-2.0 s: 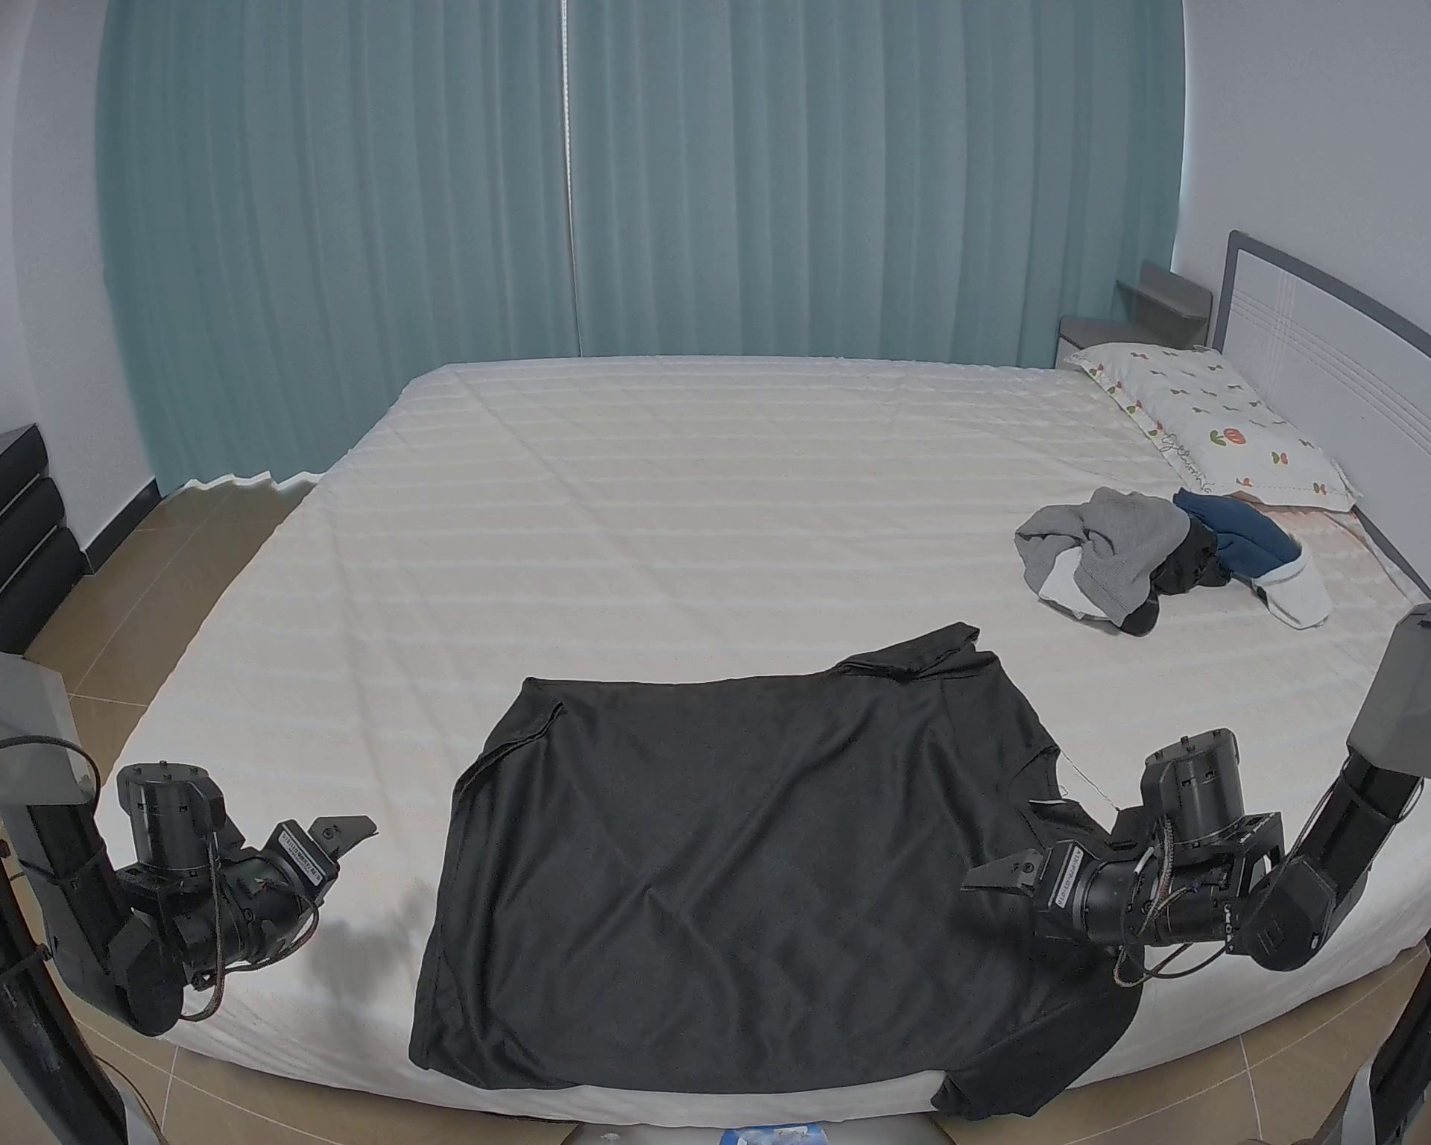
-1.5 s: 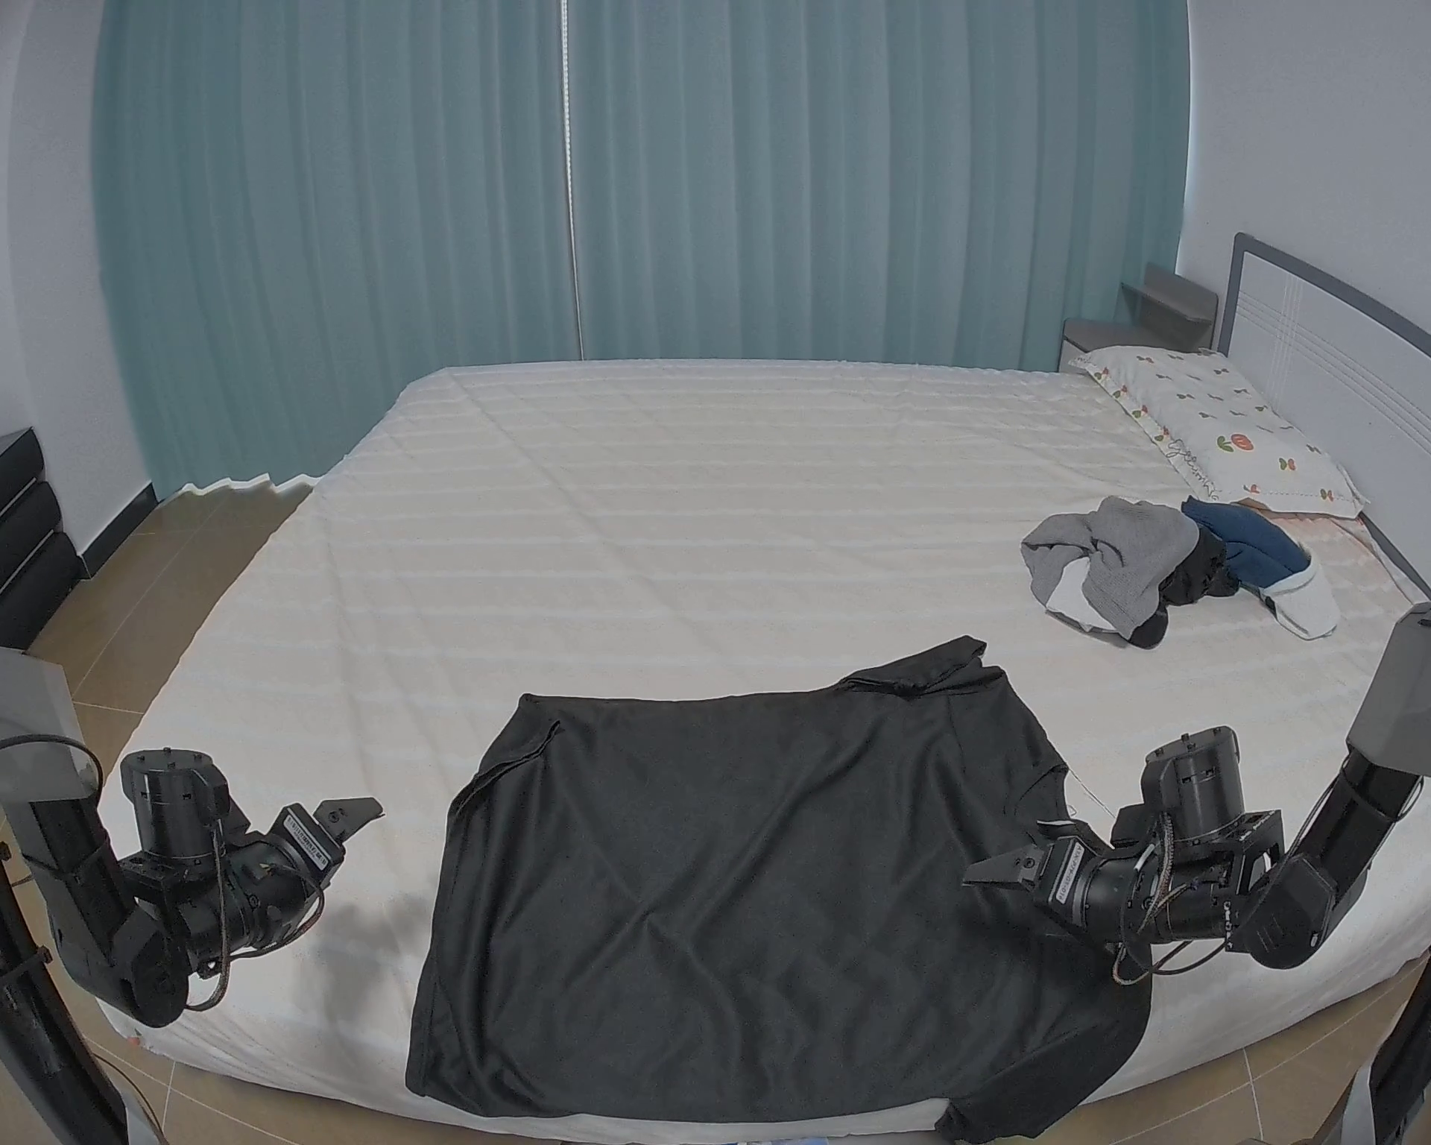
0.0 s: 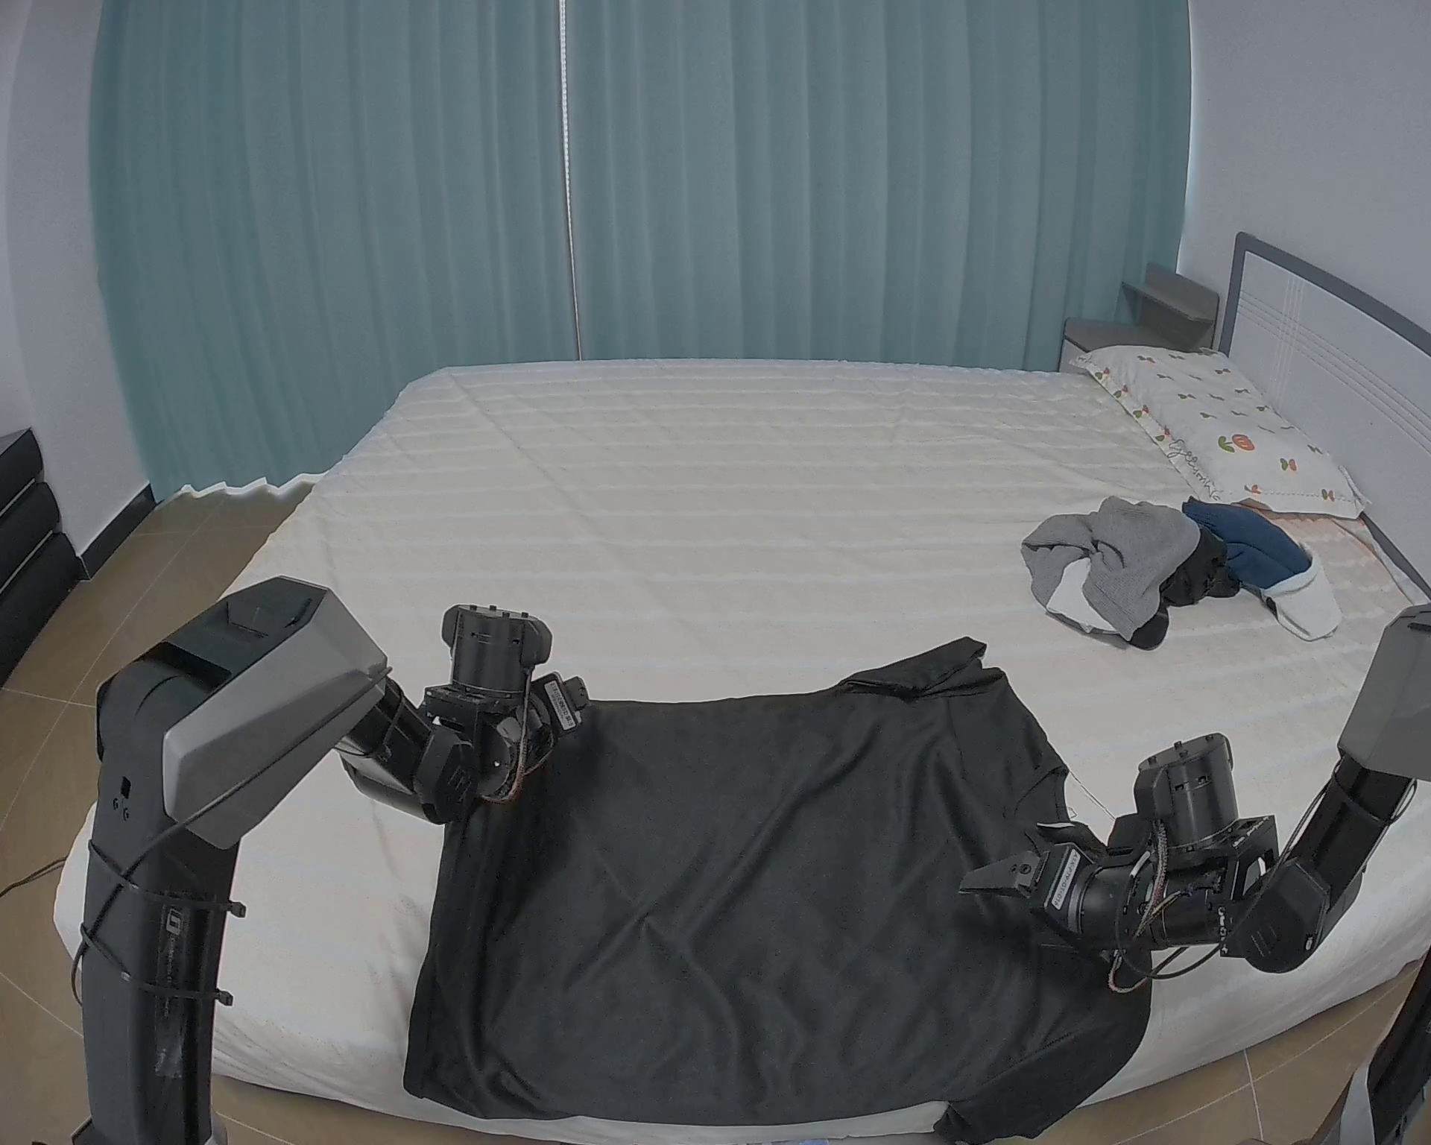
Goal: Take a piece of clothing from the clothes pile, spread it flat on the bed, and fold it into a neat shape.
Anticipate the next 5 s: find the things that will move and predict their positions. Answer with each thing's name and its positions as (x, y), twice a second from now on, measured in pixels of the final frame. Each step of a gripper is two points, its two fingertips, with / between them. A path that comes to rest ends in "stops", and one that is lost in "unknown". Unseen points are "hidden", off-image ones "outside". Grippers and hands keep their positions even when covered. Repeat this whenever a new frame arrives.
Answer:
robot's left gripper: (487, 725)/(573, 689) (464, 749)/(550, 721) (378, 716)/(457, 684) (395, 700)/(475, 666) (469, 727)/(558, 702) (497, 721)/(544, 710) (502, 711)/(507, 710) (450, 667)/(454, 665) (433, 662)/(437, 661) stops
robot's right gripper: (968, 873)/(1035, 928) (968, 874)/(1035, 928) (968, 874)/(1036, 929) (968, 876)/(1035, 930) (967, 878)/(1035, 931) (967, 878)/(1034, 932) (967, 879)/(1034, 932) (967, 878)/(1035, 932) (969, 870)/(1036, 925) (996, 759)/(1054, 819) (991, 679)/(1052, 731)

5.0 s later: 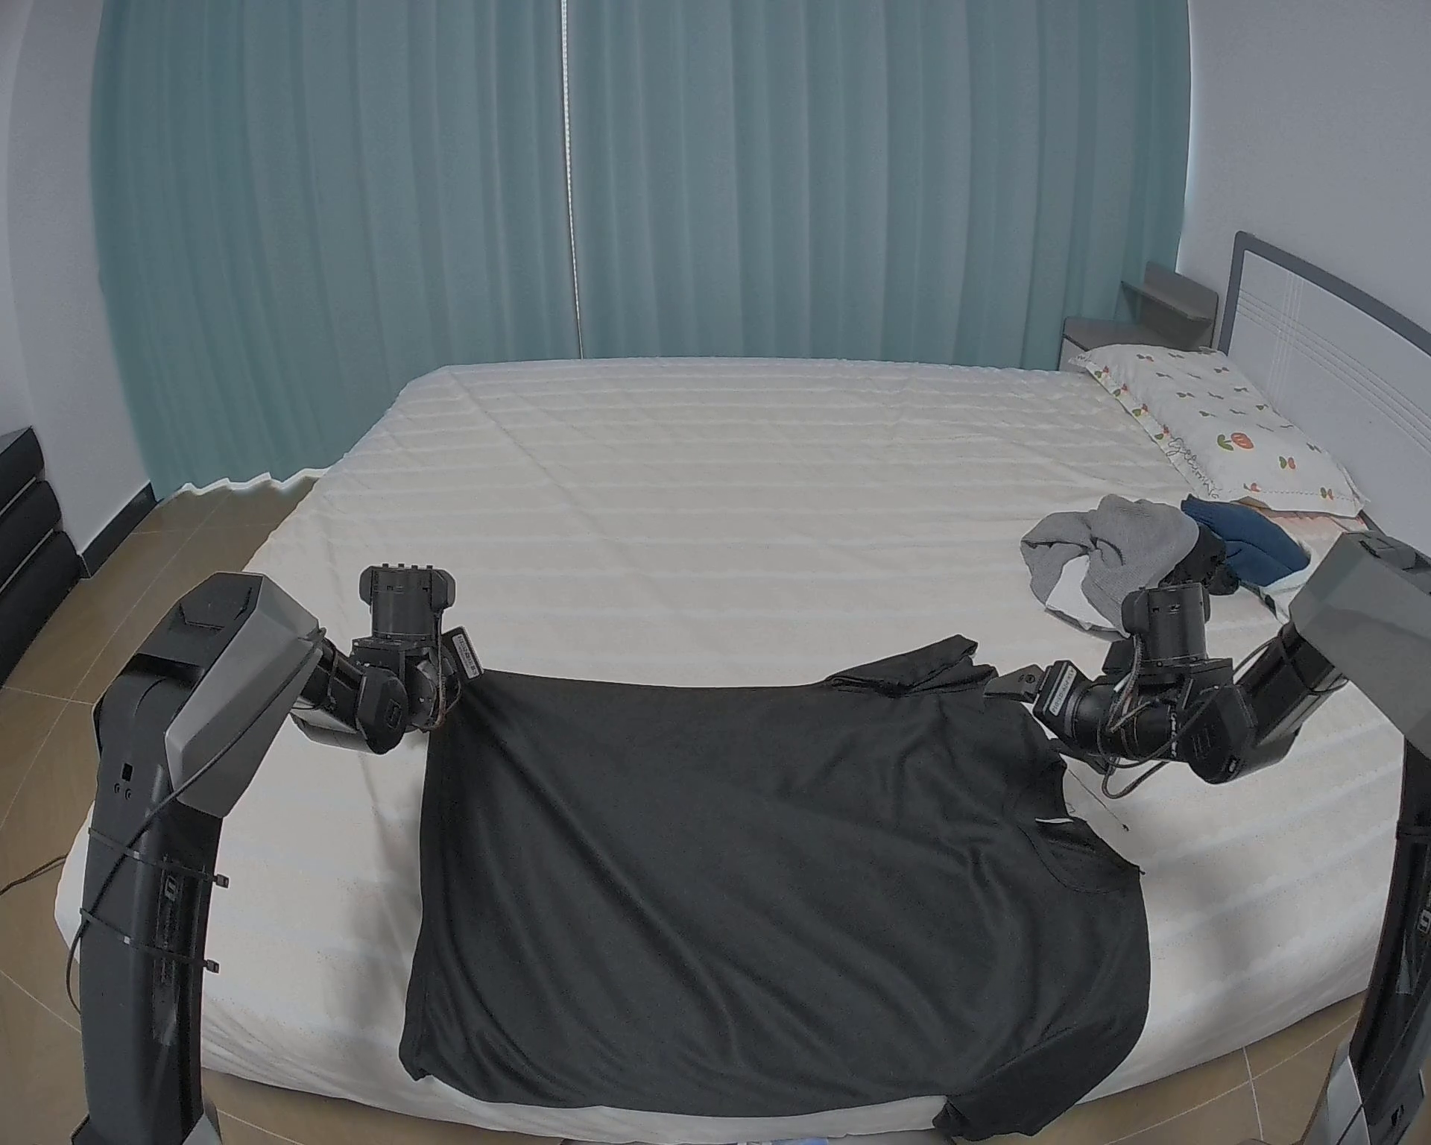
black T-shirt: (771, 892) (771, 892) (775, 881) (778, 870) (780, 867) (780, 872) (780, 865) (777, 848) (758, 836) (739, 825) (731, 820)
robot's left gripper: (429, 663)/(434, 661) (430, 662)/(434, 661) (430, 664)/(434, 662) (434, 648)/(438, 646) (442, 661)/(447, 659) (402, 677)/(473, 632) (373, 750)/(447, 696) (360, 870)/(430, 809) (387, 942)/(452, 876) (400, 964)/(469, 902) (388, 963)/(458, 902)
robot's right gripper: (991, 679)/(1052, 731) (984, 686)/(1042, 732) (1007, 693)/(1010, 696) (1031, 622)/(1034, 625) (1030, 632)/(1034, 636) (1018, 634)/(1070, 681) (1058, 680)/(1111, 734) (1085, 751)/(1131, 814) (1070, 793)/(1118, 855) (1070, 800)/(1118, 861) (1052, 828)/(1104, 884)

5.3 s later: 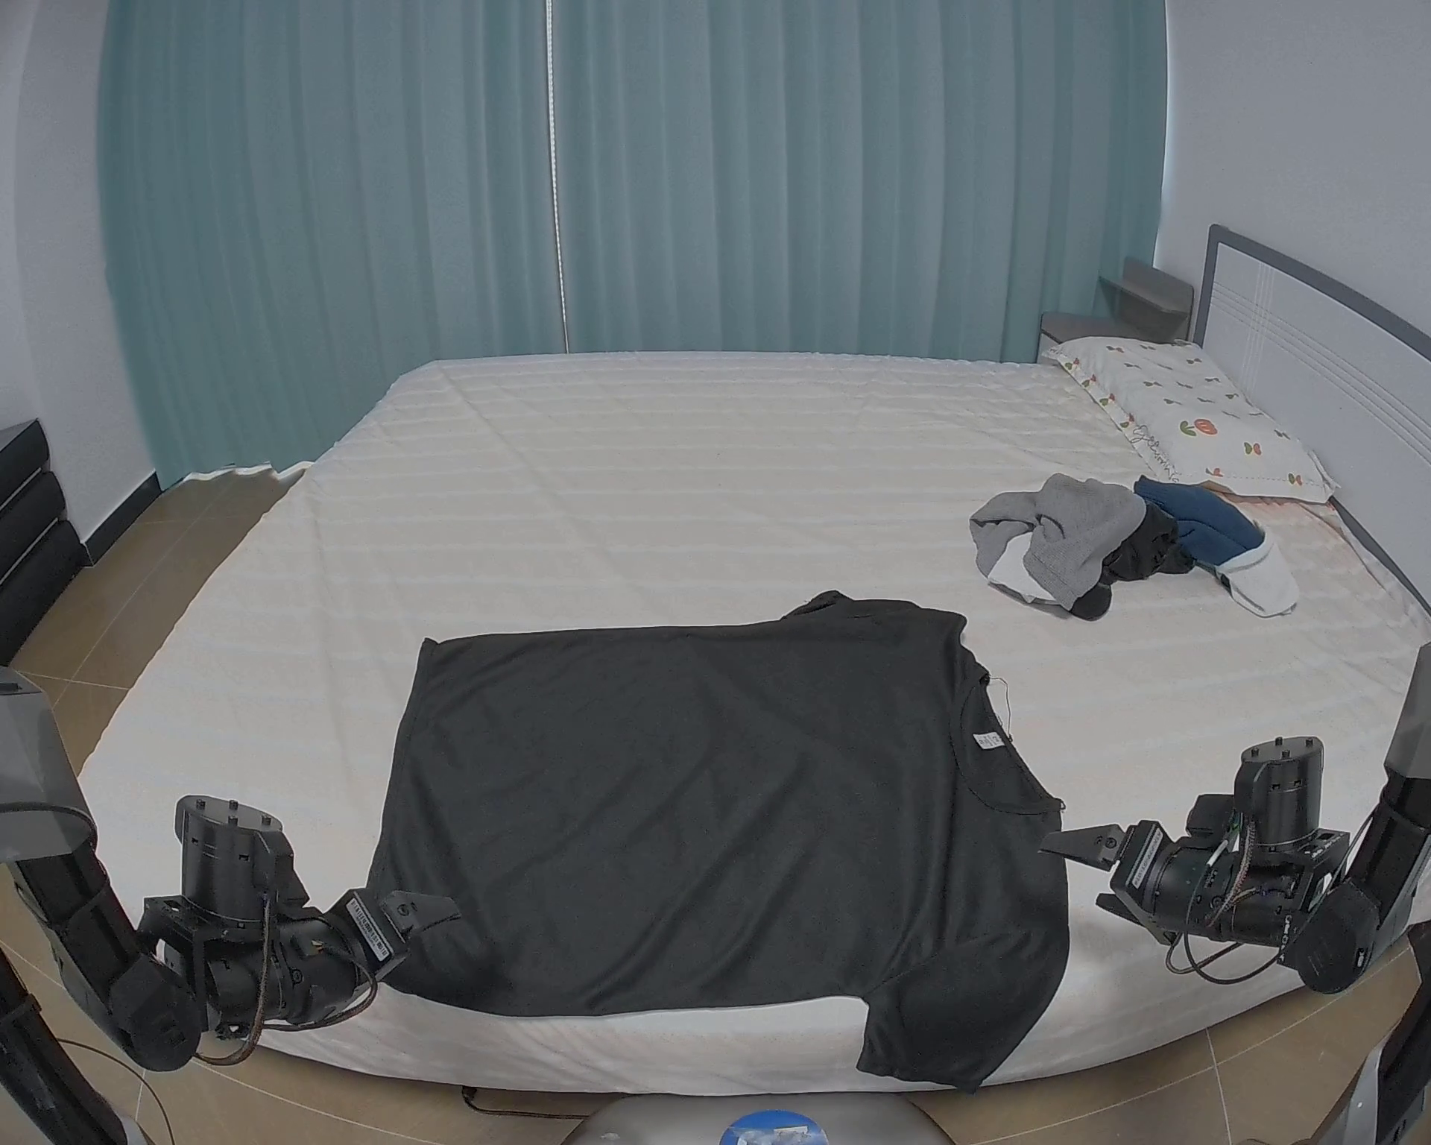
robot's left gripper: (377, 971)/(448, 911) (374, 980)/(444, 923) (366, 993)/(435, 941) (361, 982)/(416, 942) (372, 969)/(376, 967) (370, 973)/(375, 970) (373, 975)/(377, 973) (373, 976)/(378, 974) (375, 985)/(380, 982) (369, 991)/(386, 982) (334, 983)/(409, 940)
robot's right gripper: (1050, 833)/(1102, 889) (1049, 838)/(1101, 894) (1044, 844)/(1097, 899) (1042, 847)/(1096, 901) (1036, 906)/(1101, 941) (1022, 924)/(1089, 954) (1029, 919)/(1069, 938) (1069, 950)/(1073, 952) (1095, 960)/(1099, 961) (1095, 963)/(1104, 964) (1063, 933)/(1139, 948)

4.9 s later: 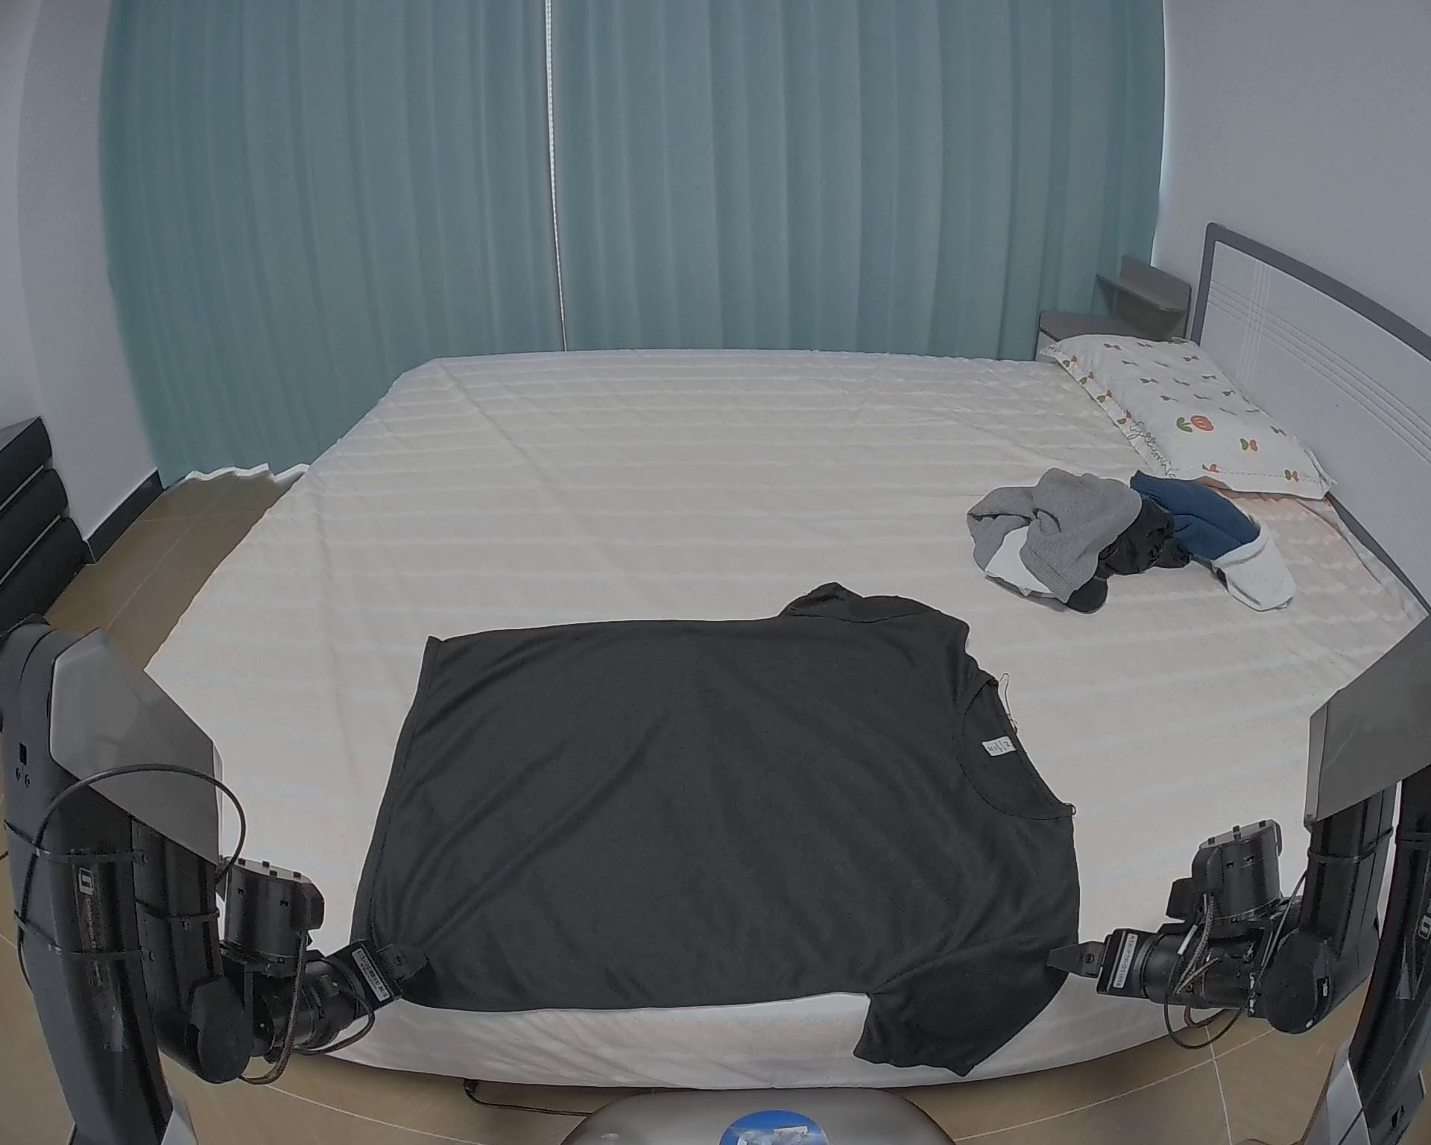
black T-shirt: (727, 816) (730, 817) (753, 822) (779, 835) (782, 853) (784, 871) stops
robot's left gripper: (340, 998)/(417, 958) (316, 936)/(386, 885) (314, 933)/(378, 879) (325, 936)/(392, 885) (336, 941)/(400, 884) (357, 943)/(420, 884) (360, 944)/(423, 885) (361, 943)/(423, 884) (362, 939)/(424, 880) (364, 882)/(423, 820) (390, 744)/(446, 678)
robot's right gripper: (1058, 943)/(1135, 957) (1087, 876)/(1159, 900) (1086, 852)/(1154, 884) (1078, 852)/(1145, 885) (1051, 760)/(1115, 802) (1016, 665)/(1079, 710) (1002, 624)/(1061, 667) (1000, 622)/(1055, 663) (1024, 651)/(1028, 655) stops

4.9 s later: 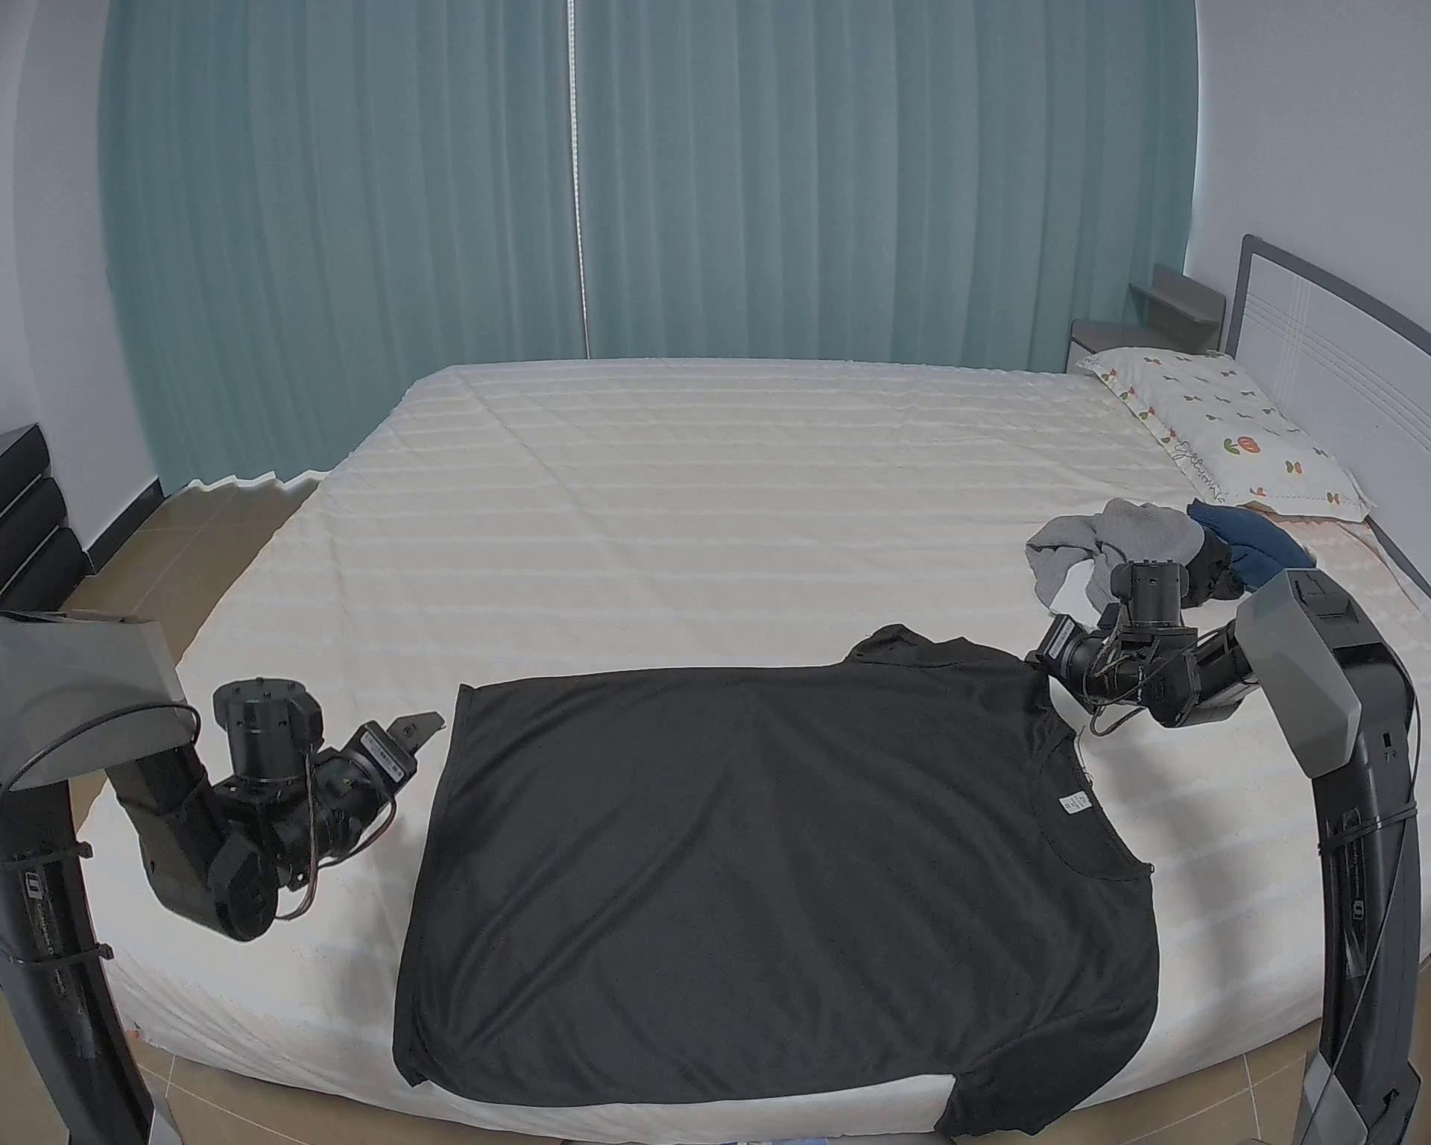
robot's left gripper: (382, 775)/(439, 709) (424, 697)/(480, 634) (450, 719)/(508, 663) (467, 704)/(470, 700) (456, 713)/(459, 709) (453, 713)/(456, 709) (452, 718)/(455, 715) (453, 719)/(456, 716) (453, 699)/(456, 696) (450, 663)/(453, 660) (444, 687)/(471, 657)
robot's right gripper: (1032, 651)/(1035, 654) (1034, 653)/(1036, 655) (1027, 651)/(1030, 654) (1038, 662)/(1041, 665) (1040, 718)/(1043, 720) (1006, 657)/(1065, 695) (964, 643)/(1025, 679) (968, 655)/(986, 668) (994, 584)/(997, 586) (1009, 561)/(1012, 563) (998, 584)/(1013, 596)

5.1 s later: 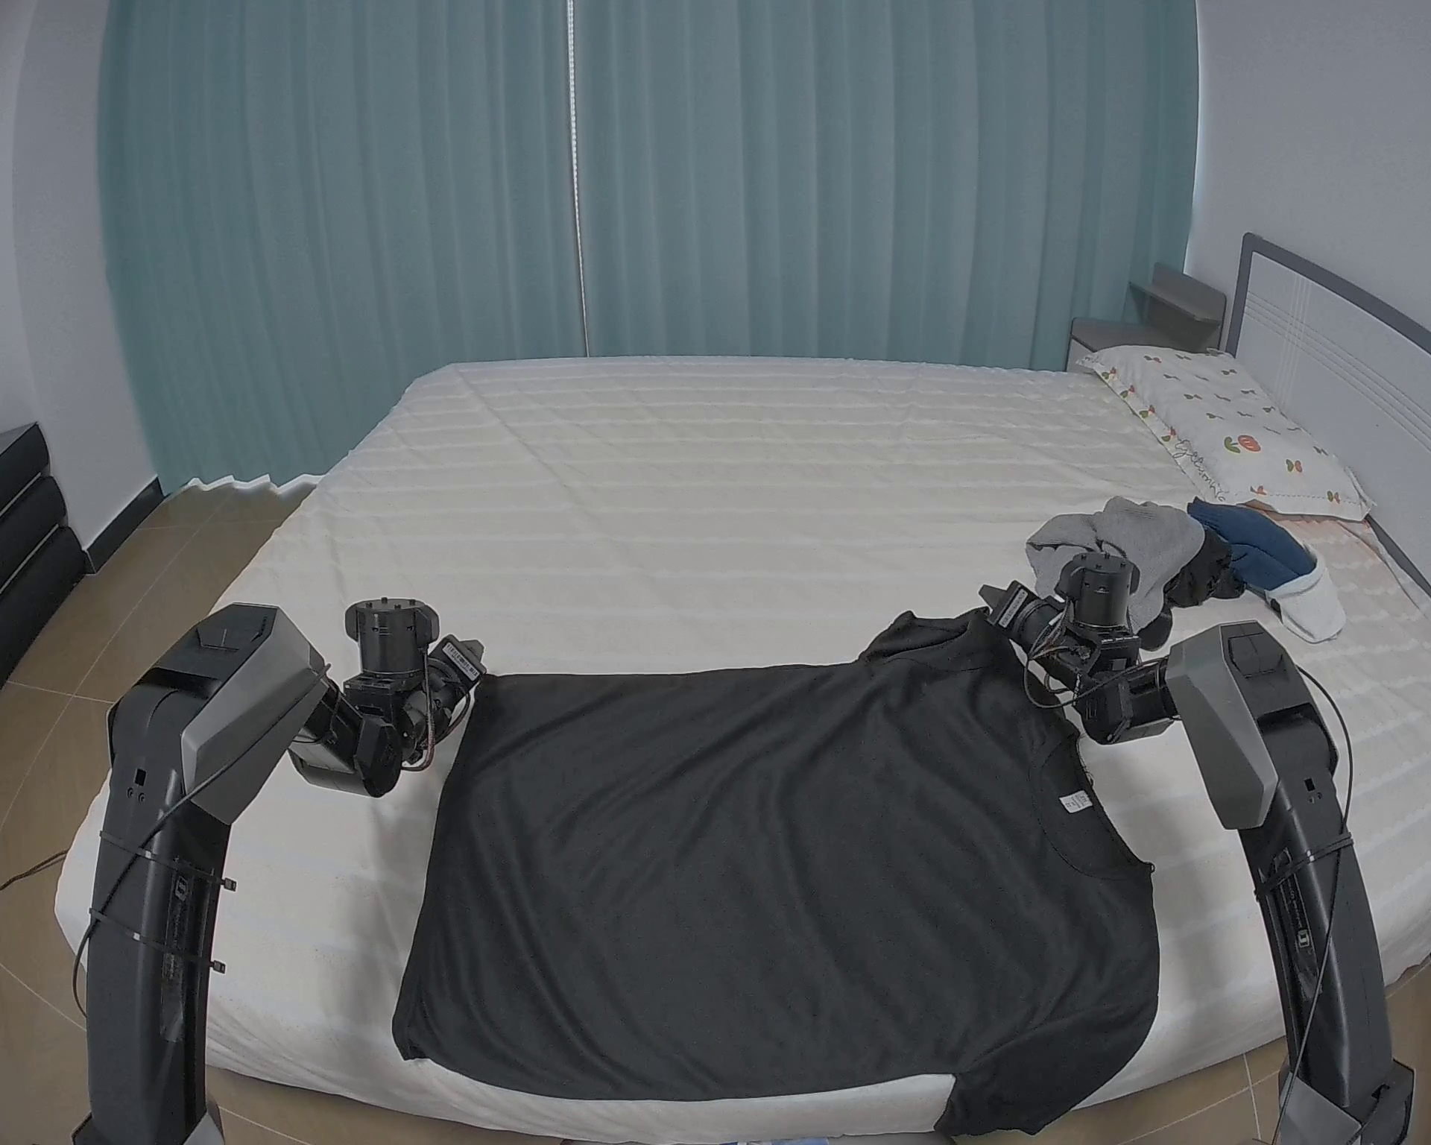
black T-shirt: (785, 877) (785, 877) (785, 877) (785, 877) (785, 877) (785, 877) (787, 877) (787, 877) (787, 877) (787, 860) (787, 834)
robot's left gripper: (434, 697)/(481, 645) (427, 708)/(481, 649) (422, 714)/(476, 654) (422, 714)/(476, 655) (421, 714)/(476, 655) (421, 714)/(475, 654) (420, 715)/(474, 656) (415, 720)/(470, 660) (396, 735)/(451, 670) (378, 817)/(437, 752) (398, 893)/(457, 823)
robot's right gripper: (986, 580)/(1022, 607) (996, 588)/(1050, 630) (1011, 629)/(1061, 669) (1038, 658)/(1041, 660) (1022, 645)/(1058, 675) (1031, 673)/(1037, 678) (1050, 675)/(1053, 678) (1052, 680)/(1070, 694) (1057, 664)/(1112, 713) (1094, 731)/(1151, 783) (1112, 801)/(1164, 850)

